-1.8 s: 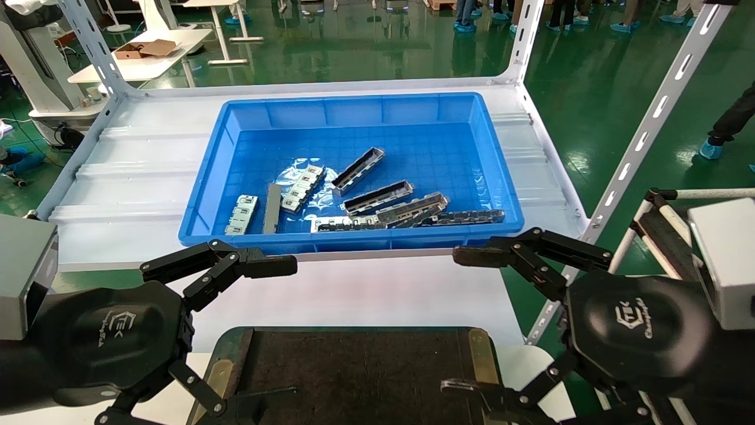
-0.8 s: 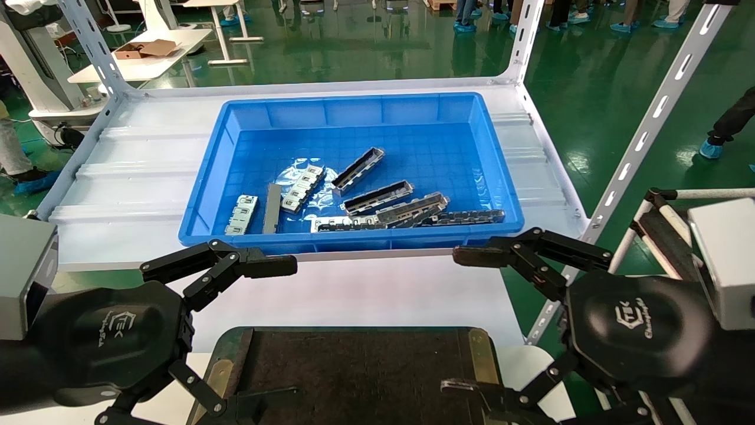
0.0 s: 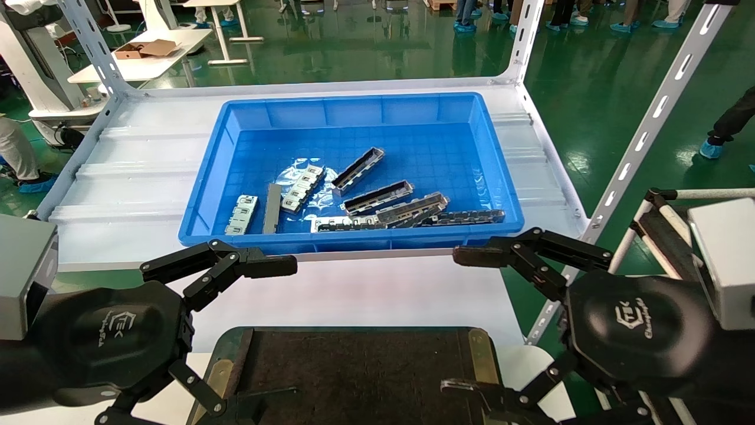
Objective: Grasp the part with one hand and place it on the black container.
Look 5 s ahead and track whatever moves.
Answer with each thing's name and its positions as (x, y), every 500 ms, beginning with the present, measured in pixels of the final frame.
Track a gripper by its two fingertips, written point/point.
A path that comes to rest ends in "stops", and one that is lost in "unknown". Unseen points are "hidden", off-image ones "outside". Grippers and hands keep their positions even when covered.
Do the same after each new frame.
robot's left gripper: (288, 377)/(286, 275) (289, 369)/(286, 269) (309, 326)/(296, 242) (336, 262)/(313, 201) (351, 193)/(322, 152) (366, 169)/(334, 138) (363, 178)/(332, 151) (357, 184)/(325, 158) (351, 186)/(325, 165) (343, 185)/(329, 173) (343, 169)/(334, 163)
robot's right gripper: (492, 376)/(492, 273) (492, 376)/(493, 273) (492, 376)/(493, 273) (492, 376)/(493, 273) (492, 376)/(493, 273) (492, 376)/(493, 273) (492, 376)/(493, 273) (491, 375)/(492, 273) (485, 365)/(486, 279) (474, 341)/(476, 296) (471, 324)/(472, 311)

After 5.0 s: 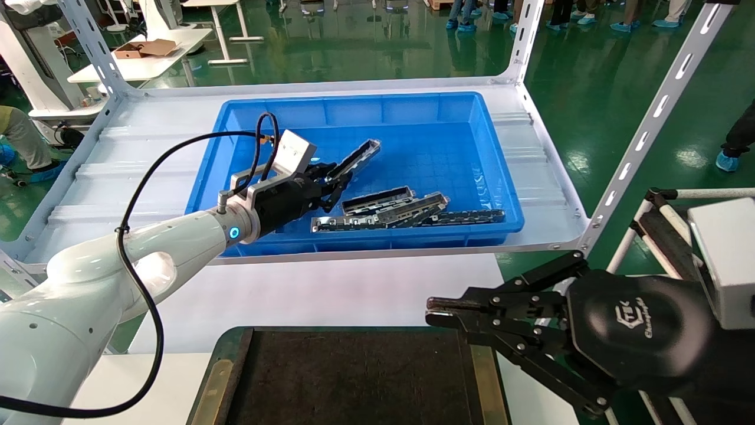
long metal channel part: (353, 162) (370, 131) (403, 141) (440, 222) (442, 332) (419, 388) (394, 383) (381, 371) stops
robot's left gripper: (343, 169)/(334, 163) (354, 140)/(345, 132) (378, 158)/(370, 148) (404, 232)/(398, 219) (410, 358)/(404, 342) (398, 414)/(389, 402) (389, 406)/(378, 400) (377, 392)/(367, 390) stops

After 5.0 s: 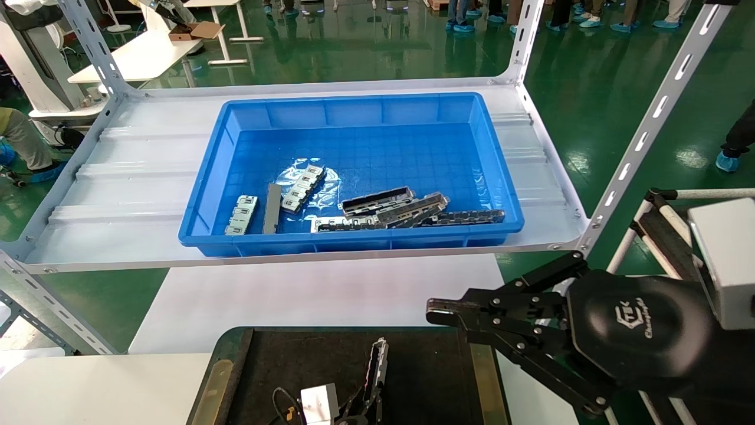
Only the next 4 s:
robot's left gripper: (376, 393)/(365, 394) (377, 394)/(364, 395) (384, 386)/(361, 389) (397, 366)/(362, 365) (404, 359)/(365, 351) (406, 365)/(368, 352) (406, 370)/(367, 356) (406, 369)/(367, 351) outside/(394, 389)
robot's right gripper: (471, 319)/(471, 314) (471, 321)/(471, 313) (473, 336)/(474, 300) (482, 360)/(484, 282) (490, 374)/(491, 274) stops

